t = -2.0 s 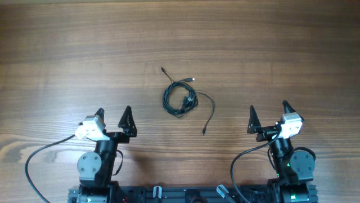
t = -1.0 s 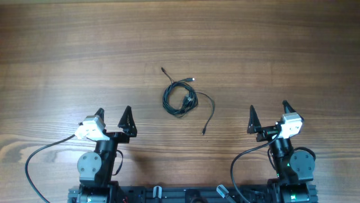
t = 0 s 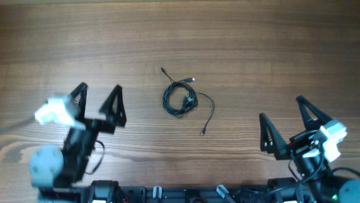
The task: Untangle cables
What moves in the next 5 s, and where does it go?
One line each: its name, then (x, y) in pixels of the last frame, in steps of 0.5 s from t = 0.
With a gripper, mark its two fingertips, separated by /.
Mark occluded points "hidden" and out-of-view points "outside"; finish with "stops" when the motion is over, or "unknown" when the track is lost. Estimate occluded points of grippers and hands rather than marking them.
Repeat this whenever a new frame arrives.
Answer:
black cable bundle: (183, 99) (183, 99) (183, 99) (183, 99) (186, 102) (186, 103) (190, 103) (195, 104) (199, 104) stops
robot's left gripper: (86, 83)/(118, 85) (122, 78)/(144, 70) (155, 94)/(162, 92) (160, 100)/(169, 98) (167, 115)/(179, 112) (168, 97)/(179, 95) (178, 105)/(180, 104) (182, 107)/(183, 106) (184, 106)/(186, 106) (185, 105)/(187, 104) (186, 103)/(187, 103)
robot's right gripper: (262, 113)/(297, 96) (250, 81)/(279, 80) (214, 90)/(220, 90) (200, 97)/(208, 98) (201, 98)/(209, 99) (203, 99)/(211, 100) (197, 98)/(205, 100) (206, 99)/(212, 101) (204, 107)/(209, 108) (202, 109)/(207, 110) (204, 105)/(205, 105)

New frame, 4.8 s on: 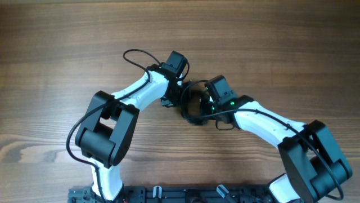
black cable bundle: (197, 104) (205, 100) (206, 100) (207, 99) (208, 99) (208, 99) (209, 99) (215, 99) (208, 94) (200, 91) (199, 91)
robot's left gripper: (185, 104)/(186, 104) (190, 99)/(190, 99) (185, 92)/(185, 92) (195, 93)/(195, 93) (195, 94)/(196, 94) (196, 94)/(196, 94) (197, 95)/(197, 95) (200, 92)/(200, 92) (198, 91)/(198, 90) (173, 96)/(191, 83) (171, 96)/(190, 84)
robot's right gripper: (203, 111)/(204, 111) (218, 112)/(219, 112) (214, 116)/(224, 119) (219, 93)/(226, 95) (215, 99)/(225, 101) (221, 100)/(221, 100) (217, 100)/(231, 104) (229, 111)/(232, 112) (221, 122)/(228, 124) (223, 88)/(245, 99) (223, 88)/(245, 99)

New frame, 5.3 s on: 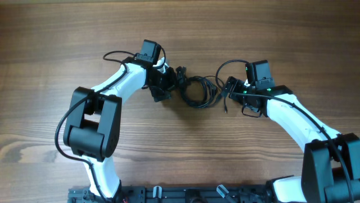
black cable bundle: (199, 91) (199, 91) (198, 91) (198, 91) (196, 91) (196, 91) (191, 88) (190, 87) (193, 90) (196, 93) (200, 95)
robot's left gripper: (171, 96)/(190, 84) (171, 96)/(190, 84) (171, 96)/(190, 84) (165, 83)/(165, 83) (144, 89)/(144, 89) (138, 92)/(143, 89) (146, 95)/(154, 91) (168, 90)/(176, 86) (173, 86)/(187, 85) (185, 94)/(186, 94) (196, 94)/(196, 94)
robot's right gripper: (223, 88)/(245, 99) (223, 88)/(245, 99) (220, 95)/(239, 109) (212, 93)/(213, 93) (182, 94)/(182, 94) (180, 98)/(187, 95) (178, 100)/(179, 100) (186, 75)/(187, 75) (197, 81)/(197, 81) (209, 73)/(209, 73) (224, 70)/(242, 76)

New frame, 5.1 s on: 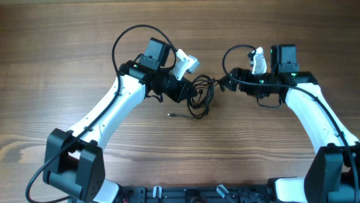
black cable bundle: (201, 95) (193, 95) (197, 98) (201, 101) (193, 101) (192, 101) (190, 93) (187, 83) (178, 85) (192, 87) (203, 92)
robot's left gripper: (196, 93)/(196, 94) (195, 82)/(197, 83) (192, 81)/(194, 81) (188, 97)/(196, 97) (181, 94)/(184, 94) (187, 103)/(197, 106) (196, 116)/(196, 116) (187, 76)/(187, 76) (181, 73)/(182, 73) (166, 67)/(166, 67) (138, 72)/(140, 71)
robot's right gripper: (221, 81)/(239, 87) (213, 104)/(226, 106) (220, 94)/(230, 96) (216, 100)/(221, 101) (208, 117)/(209, 117) (223, 88)/(233, 94) (240, 87)/(250, 96) (220, 84)/(225, 91) (184, 74)/(186, 77) (202, 88)/(202, 88) (237, 94)/(238, 94)

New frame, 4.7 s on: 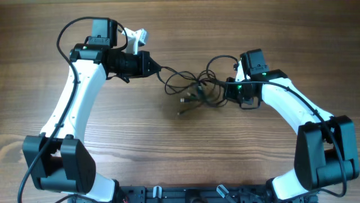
black cable bundle: (197, 88) (207, 95) (210, 96) (202, 94) (194, 91) (189, 88) (184, 86) (183, 85) (180, 82) (184, 83) (188, 89)
robot's left gripper: (160, 68)/(160, 68) (147, 75)/(166, 71) (192, 82)/(207, 82) (205, 89)/(205, 89) (216, 77)/(216, 77) (193, 65)/(193, 65) (165, 81)/(178, 80) (177, 73)/(189, 77) (178, 83)/(178, 83) (193, 68)/(193, 68) (194, 71)/(194, 71)
robot's right gripper: (225, 95)/(225, 96) (223, 100)/(228, 101) (227, 94)/(239, 98) (219, 100)/(228, 104) (210, 86)/(220, 90) (217, 99)/(221, 101) (218, 100)/(222, 101) (216, 99)/(222, 102) (212, 101)/(220, 103) (207, 84)/(214, 83) (209, 83)/(217, 87)

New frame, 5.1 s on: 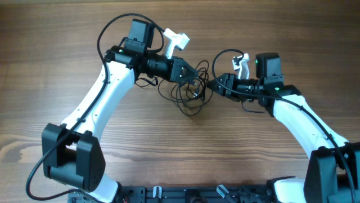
black cable bundle: (188, 90) (201, 100) (199, 105) (198, 105) (198, 105) (198, 105) (196, 90) (204, 82) (204, 89) (207, 87) (207, 82)
robot's left gripper: (198, 75)/(198, 75) (205, 90)/(205, 90) (183, 84)/(197, 86) (199, 93)/(222, 93) (212, 104)/(217, 105) (209, 102)/(218, 102) (211, 94)/(211, 94) (212, 76)/(212, 76) (188, 83)/(198, 83) (200, 104)/(212, 108) (194, 100)/(195, 100)
robot's right gripper: (207, 85)/(215, 89) (230, 90)/(237, 93) (223, 99)/(238, 104) (231, 101)/(248, 106) (233, 101)/(251, 106) (236, 96)/(254, 102) (233, 95)/(248, 102) (224, 87)/(231, 94) (219, 89)/(219, 89) (221, 87)/(221, 87) (221, 90)/(221, 91)

